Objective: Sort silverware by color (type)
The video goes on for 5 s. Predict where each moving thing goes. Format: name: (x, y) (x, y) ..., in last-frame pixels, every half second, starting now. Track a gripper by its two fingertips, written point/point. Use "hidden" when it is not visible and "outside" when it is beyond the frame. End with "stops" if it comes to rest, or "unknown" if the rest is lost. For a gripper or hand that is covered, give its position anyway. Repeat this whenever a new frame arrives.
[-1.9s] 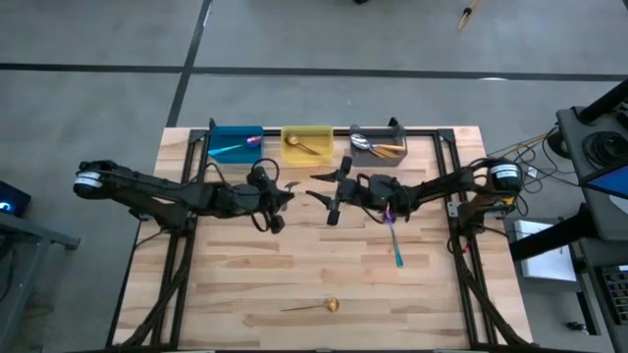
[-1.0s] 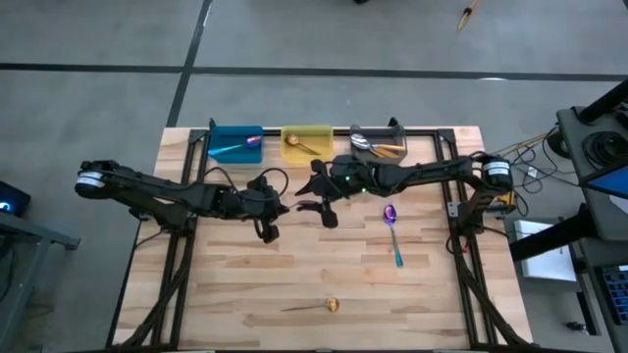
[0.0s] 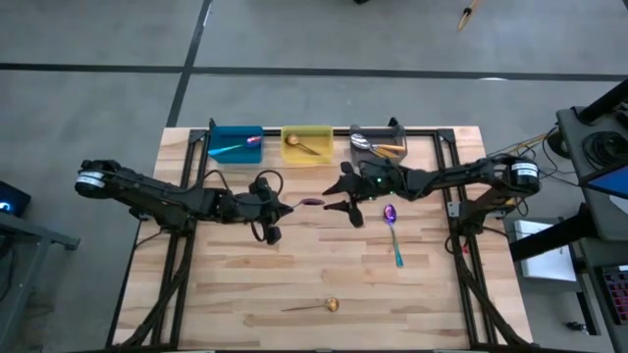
iridescent spoon: (290, 209) (290, 206) (290, 204) (291, 203) (291, 202) (291, 200) (291, 192) (291, 186) stops
robot's left gripper: (293, 209)/(293, 209) (293, 206)/(293, 206) (293, 202)/(293, 202) (293, 202)/(293, 202) (293, 201)/(294, 203) (290, 192)/(293, 199) (284, 179)/(290, 190) (290, 173)/(298, 183) (299, 176)/(306, 185) (303, 178)/(306, 181) (305, 179)/(305, 180)
robot's right gripper: (323, 205)/(322, 194) (320, 202)/(320, 191) (313, 201)/(312, 190) (311, 194)/(311, 192) (311, 193)/(311, 193) (311, 193)/(311, 193) (312, 183)/(312, 183) (316, 177)/(316, 176) stops

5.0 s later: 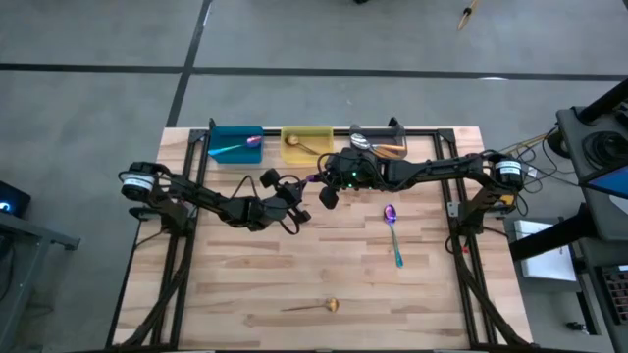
robot's left gripper: (305, 179)/(305, 180) (306, 181)/(306, 181) (303, 177)/(303, 177) (301, 189)/(301, 189) (304, 193)/(304, 193) (304, 194)/(304, 194) (303, 192)/(304, 194) (296, 175)/(301, 187) (299, 167)/(305, 181) (302, 167)/(308, 178) (309, 168)/(311, 175)
robot's right gripper: (315, 177)/(316, 177) (315, 180)/(317, 175) (321, 172)/(326, 163) (326, 193)/(325, 181) (314, 195)/(313, 183) (310, 191)/(310, 188) (311, 189)/(311, 189) (313, 184)/(313, 184) (317, 173)/(317, 173) stops

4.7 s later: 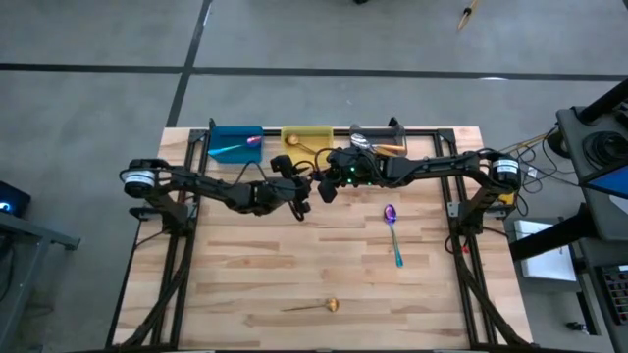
iridescent spoon: (295, 179) (297, 183) (299, 186) (298, 189) (285, 185) (272, 182) (257, 170) (240, 152) (233, 144) stops
robot's left gripper: (308, 167)/(312, 177) (308, 169)/(310, 173) (311, 175)/(311, 175) (312, 187)/(312, 187) (309, 197)/(309, 197) (289, 191)/(289, 191) (258, 152)/(258, 152) (239, 139)/(239, 139) (236, 142)/(236, 142) (236, 143)/(236, 143) (240, 145)/(240, 145)
robot's right gripper: (317, 175)/(317, 175) (317, 175)/(317, 174) (317, 175)/(317, 174) (315, 177)/(319, 171) (316, 178)/(321, 171) (323, 172)/(327, 164) (328, 170)/(332, 161) (334, 153)/(339, 144) stops

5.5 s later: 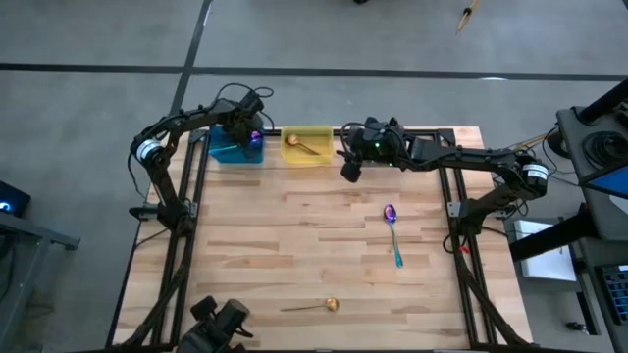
robot's left gripper: (243, 142)/(243, 142) (244, 140)/(244, 140) (245, 140)/(245, 140) (245, 139)/(246, 141) (253, 130)/(255, 132) (277, 159)/(279, 161) (290, 187)/(291, 190) (297, 189)/(298, 192) stops
robot's right gripper: (337, 151)/(342, 142) (336, 150)/(341, 142) (336, 150)/(341, 141) (336, 151)/(341, 142) (336, 151)/(341, 142) (336, 158)/(340, 148) (336, 166)/(341, 157) (347, 184)/(352, 177) (388, 211)/(395, 204) (389, 227)/(398, 223) (387, 234)/(395, 230)

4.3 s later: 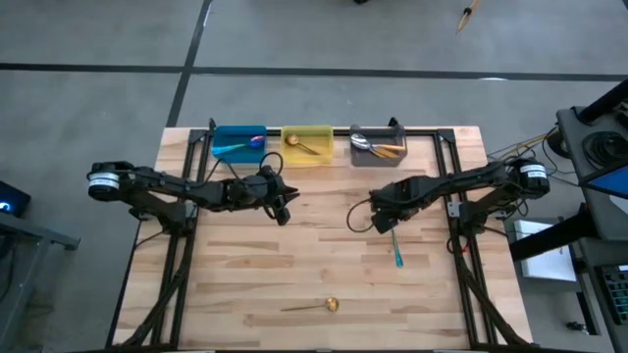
iridescent spoon: (394, 233) (393, 233) (393, 233) (374, 223) (341, 204) (317, 188) (309, 184) (308, 183) (307, 189) (305, 200) (308, 206)
robot's left gripper: (298, 191)/(299, 194) (299, 190)/(300, 192) (299, 189)/(300, 192) (298, 186)/(300, 189) (303, 182)/(304, 184) (305, 184)/(309, 194) (311, 184)/(315, 193) (317, 185)/(317, 185) (317, 187)/(317, 187) (318, 191)/(318, 191) (317, 203)/(317, 203)
robot's right gripper: (391, 219)/(399, 214) (387, 233)/(395, 228) (389, 234)/(393, 231) (378, 226)/(378, 226) (335, 200)/(336, 200) (312, 183)/(313, 182) (308, 181)/(308, 181) (308, 179)/(309, 179) (307, 184)/(311, 177) (313, 186)/(319, 177) (310, 204)/(312, 193)

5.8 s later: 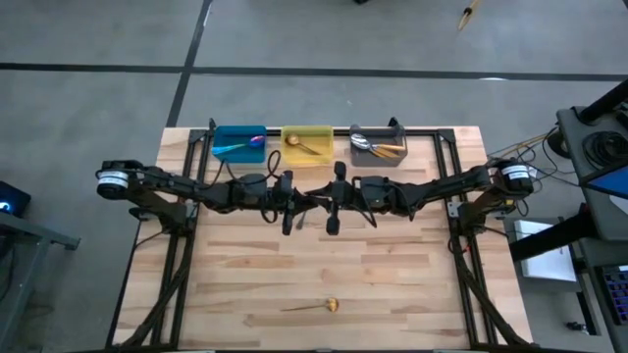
iridescent spoon: (306, 210) (312, 203) (316, 192) (304, 187) (300, 187) (300, 187) (298, 187) (286, 185) (263, 174) (245, 166) (226, 159)
robot's left gripper: (317, 203)/(317, 203) (316, 189)/(318, 198) (299, 179)/(304, 190) (305, 177)/(310, 186) (305, 177)/(310, 185) (308, 181)/(308, 182) (308, 181)/(308, 181) (293, 183)/(293, 183) (266, 173)/(266, 173) (243, 164)/(243, 164) (232, 158)/(232, 158)
robot's right gripper: (305, 194)/(305, 194) (309, 190)/(309, 189) (326, 169)/(326, 169) (322, 167)/(322, 166) (319, 166)/(320, 166) (319, 166)/(320, 166) (318, 168)/(320, 166) (319, 165)/(326, 158) (337, 156)/(344, 149) (347, 151)/(353, 145) (355, 147)/(358, 142)

